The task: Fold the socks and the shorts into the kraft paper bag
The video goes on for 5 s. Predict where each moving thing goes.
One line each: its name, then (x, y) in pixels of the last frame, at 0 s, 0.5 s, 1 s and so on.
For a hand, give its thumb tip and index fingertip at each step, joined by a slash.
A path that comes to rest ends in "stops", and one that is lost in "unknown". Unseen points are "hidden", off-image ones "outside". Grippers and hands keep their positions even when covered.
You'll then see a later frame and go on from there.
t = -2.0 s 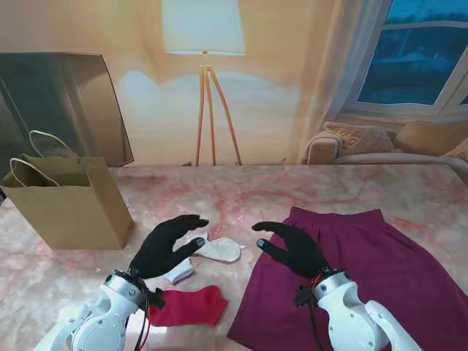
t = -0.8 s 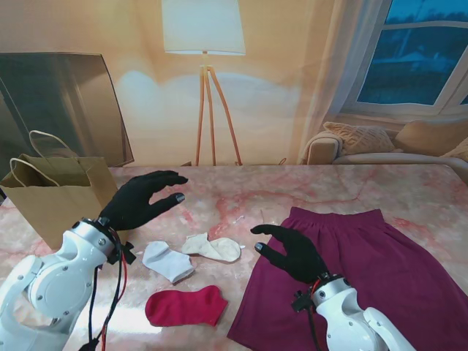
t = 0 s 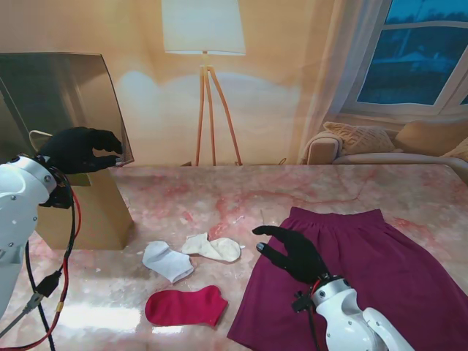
left robot hand: (121, 160)/(121, 151) (79, 165)/(85, 163) (75, 176)/(87, 179) (81, 189)/(89, 182) (81, 191)/(85, 182) (76, 188)/(79, 181) (72, 185)/(73, 180) (72, 194)/(73, 186) (64, 208)/(77, 184) (68, 204)/(80, 178) (73, 193)/(79, 161)

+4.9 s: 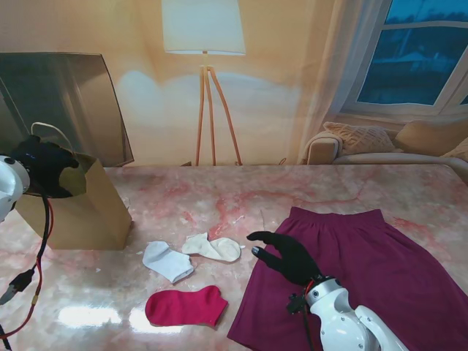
left robot hand: (72, 195)/(78, 165) (85, 183)/(88, 148) (118, 178)/(117, 138) (154, 190)/(150, 146) (180, 221)/(173, 179) (182, 235)/(178, 204) (165, 230)/(173, 211) (146, 248)/(168, 228) (149, 255)/(165, 238) (149, 254)/(157, 241) (148, 253)/(150, 243)
right robot hand: (253, 249)/(247, 237) (253, 248)/(247, 235) (254, 247)/(248, 234) (255, 246)/(249, 232) (256, 243)/(250, 230) (244, 236)/(239, 225) (247, 233)/(243, 221) (248, 242)/(243, 230) stops

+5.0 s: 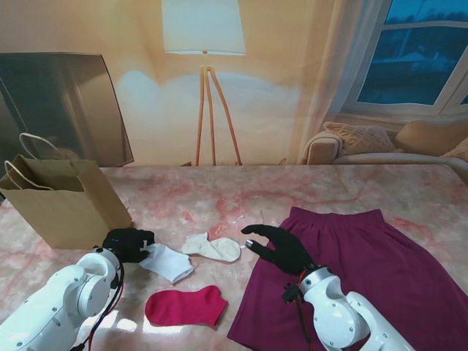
bluish white sock: (166, 262) (164, 258) (163, 253) (160, 249) (164, 249) (170, 251) (172, 249) (172, 249) (173, 252) stops
left robot hand: (148, 254)/(151, 243) (146, 248)/(148, 239) (145, 241)/(146, 233) (142, 236)/(143, 229) (151, 242)/(150, 235) (166, 253)/(163, 245) (168, 248)/(167, 239) (172, 248)/(173, 237) (177, 254)/(178, 242) (172, 249)/(171, 236) (171, 252)/(168, 238)

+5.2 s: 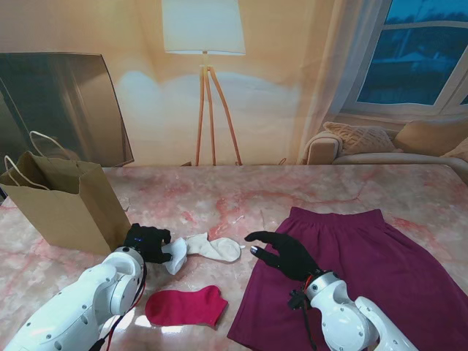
bluish white sock: (173, 255) (174, 255) (169, 241) (164, 226) (146, 193) (111, 161) (71, 152) (59, 163) (60, 172) (60, 174) (55, 177)
left robot hand: (171, 257)/(167, 242) (168, 252)/(167, 242) (164, 235)/(164, 227) (159, 218)/(160, 211) (140, 184)/(142, 177) (105, 152)/(106, 144) (65, 142)/(67, 133) (55, 153)/(59, 145) (59, 161)/(63, 155) (61, 163)/(65, 158) (55, 167)/(60, 162)

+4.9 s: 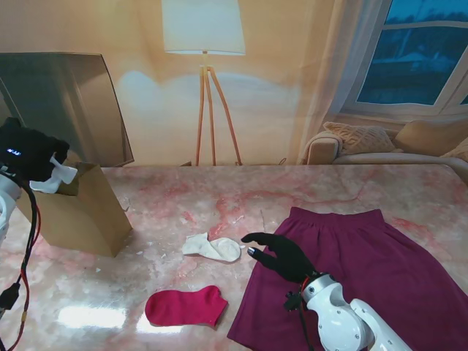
cream sock: (212, 248) (212, 248) (212, 248) (212, 248) (212, 248) (212, 248) (212, 248) (212, 248) (212, 248) (211, 248) (202, 247)
left robot hand: (54, 166)/(59, 161) (59, 173)/(64, 169) (66, 172)/(71, 162) (73, 170)/(78, 154) (127, 185)/(131, 171) (162, 213)/(168, 201) (185, 233)/(193, 221) (195, 241)/(207, 224) (197, 243)/(208, 226) (193, 250)/(197, 242) (183, 246)/(187, 242)

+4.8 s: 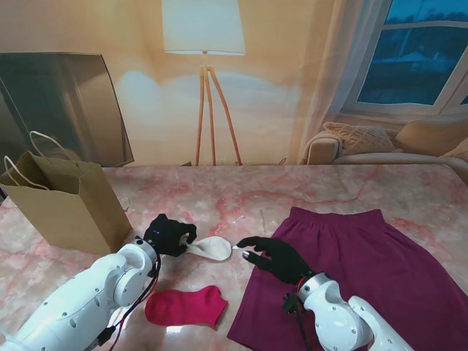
cream sock: (205, 247) (197, 248) (197, 254) (203, 263) (208, 268) (210, 268) (211, 266) (210, 264) stops
left robot hand: (186, 247)/(189, 241) (178, 245)/(184, 244) (178, 246)/(183, 244) (187, 260)/(192, 260) (198, 267)/(203, 268) (207, 267)/(216, 264) (211, 269)/(227, 255) (208, 272)/(225, 253) (199, 276)/(214, 255) (196, 280)/(212, 257) (200, 276)/(214, 259)

